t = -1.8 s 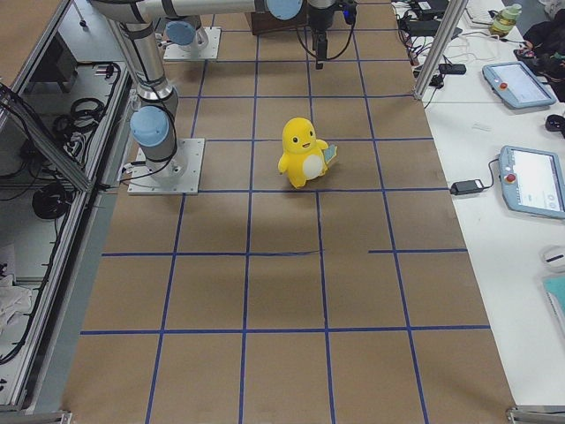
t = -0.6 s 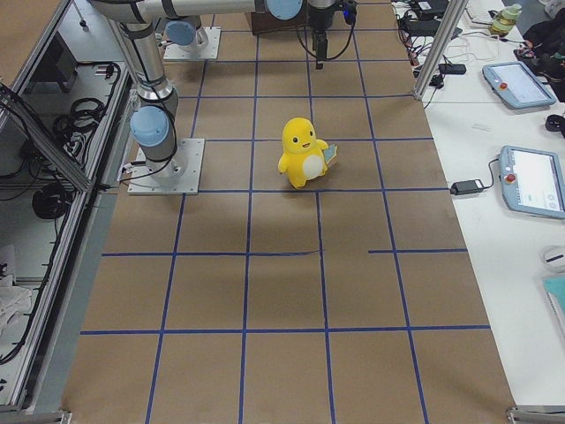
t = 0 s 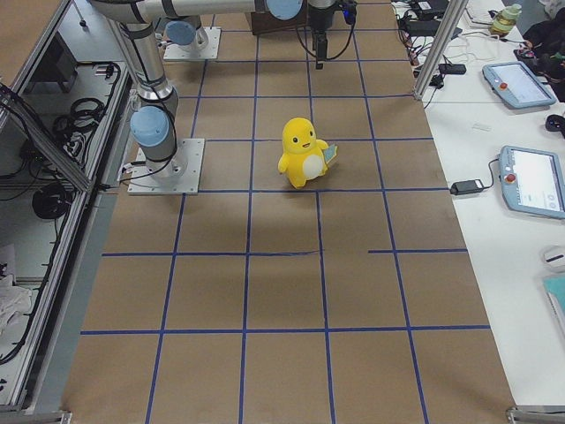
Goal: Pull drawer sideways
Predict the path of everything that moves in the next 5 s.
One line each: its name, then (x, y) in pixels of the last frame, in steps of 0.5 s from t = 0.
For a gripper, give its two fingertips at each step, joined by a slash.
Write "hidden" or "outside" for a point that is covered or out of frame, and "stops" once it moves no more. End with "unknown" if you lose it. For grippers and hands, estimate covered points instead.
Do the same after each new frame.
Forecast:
robot's left gripper: outside outside outside outside/(308, 7) outside/(309, 13) outside/(307, 12) outside/(306, 11) outside/(305, 10) outside/(301, 10) outside/(298, 10) outside/(296, 10)

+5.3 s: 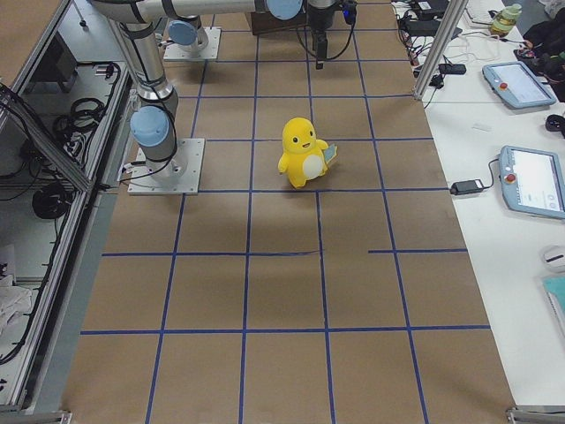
robot's left gripper: outside/(296, 10) outside/(294, 10) outside/(294, 8) outside/(293, 6) stops

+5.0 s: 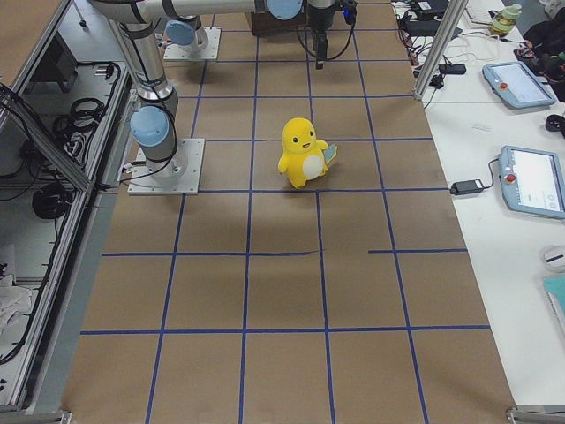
robot's left gripper: outside/(294, 2) (294, 0)/(295, 4) (295, 3)/(296, 6) (296, 5)/(297, 8) (297, 7)/(298, 10) (298, 8)/(299, 12) (299, 12)/(300, 16) (300, 15)/(301, 18) (301, 15)/(302, 19) (301, 16)/(302, 20) (301, 7)/(306, 23)

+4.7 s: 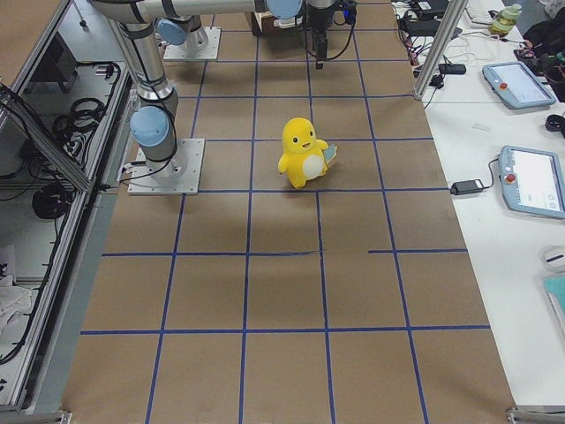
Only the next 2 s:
robot's left gripper: (301, 14)/(303, 21) (302, 3)/(308, 22) outside/(317, 9) outside outside

